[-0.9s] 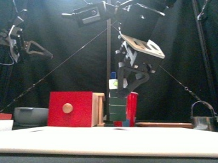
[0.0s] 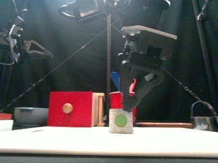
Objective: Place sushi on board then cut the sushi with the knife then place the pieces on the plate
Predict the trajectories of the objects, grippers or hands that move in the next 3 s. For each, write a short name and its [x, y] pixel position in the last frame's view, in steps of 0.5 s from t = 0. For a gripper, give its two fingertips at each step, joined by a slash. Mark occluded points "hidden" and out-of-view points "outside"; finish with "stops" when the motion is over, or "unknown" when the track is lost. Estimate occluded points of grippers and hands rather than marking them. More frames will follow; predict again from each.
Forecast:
left gripper: [53, 57]/[52, 55] [53, 56]/[52, 55] [55, 59]/[54, 57] [58, 56]/[57, 54] [58, 57]/[57, 56] [56, 63]/[55, 61] [55, 65]/[54, 63]
right gripper: [129, 111]/[125, 108] [159, 78]/[155, 72] [153, 69]/[147, 62] [156, 76]/[151, 68] [140, 84]/[135, 79] [132, 90]/[127, 85] [131, 91]/[127, 89]

